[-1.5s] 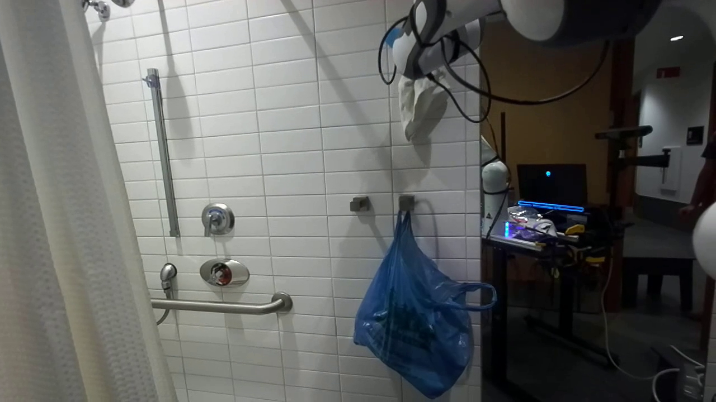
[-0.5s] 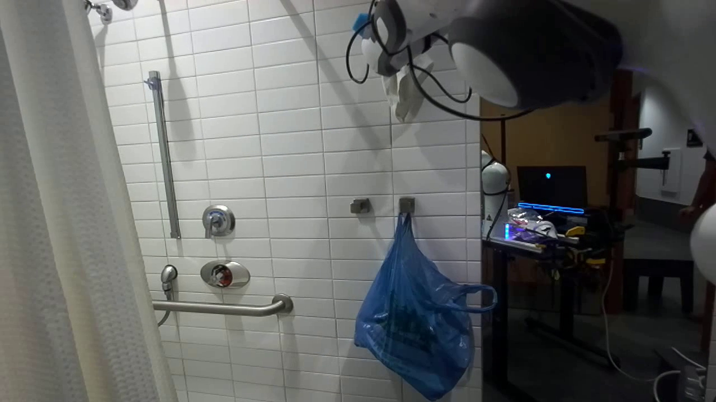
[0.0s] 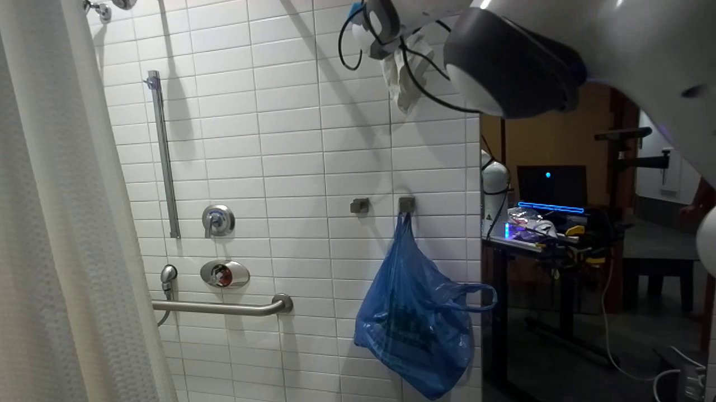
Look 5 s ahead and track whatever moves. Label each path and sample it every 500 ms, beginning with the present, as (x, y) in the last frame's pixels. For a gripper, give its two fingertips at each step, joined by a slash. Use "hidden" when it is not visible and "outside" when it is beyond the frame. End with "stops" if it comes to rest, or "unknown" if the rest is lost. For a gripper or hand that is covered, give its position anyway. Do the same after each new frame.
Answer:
white cloth: (407, 69) (406, 69) (404, 69) (402, 70) (396, 77) (387, 88) (377, 99) (368, 111) (362, 129) (360, 144) (359, 154)
gripper: (401, 24)/(398, 22) (398, 27)/(396, 26) (399, 33)/(397, 32) (398, 35)/(395, 34) (390, 42)/(388, 41) (383, 52)/(380, 51) (371, 71)/(369, 70) (365, 85)/(362, 84) (359, 105)/(357, 104) (358, 121)/(356, 121) (357, 131)/(355, 131)

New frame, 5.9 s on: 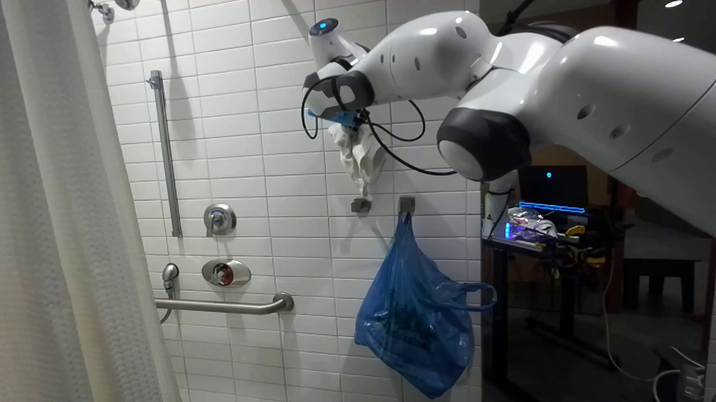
white cloth: (358, 155) (353, 158) (349, 161) (345, 163) (351, 166) (359, 171) (367, 175) (372, 176) (372, 172) (369, 163) (365, 162)
gripper: (356, 130)/(354, 130) (343, 122)/(341, 122) (336, 118)/(333, 118) (328, 122)/(326, 122) (329, 132)/(327, 132) (333, 135)/(330, 134) (354, 134)/(351, 134) (361, 142)/(358, 141) (362, 142)/(359, 142) (359, 130)/(356, 130) (353, 130)/(351, 129)

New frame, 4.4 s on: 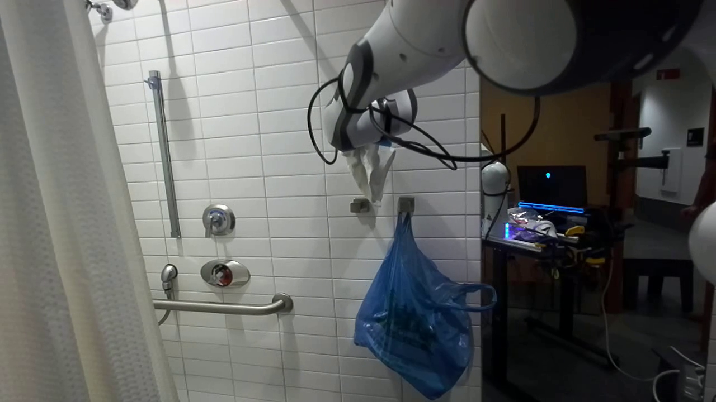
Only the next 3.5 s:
gripper: (360, 131)/(357, 131) (355, 129)/(352, 129) (350, 130)/(348, 129) (349, 129)/(346, 129) (347, 131)/(343, 130) stops

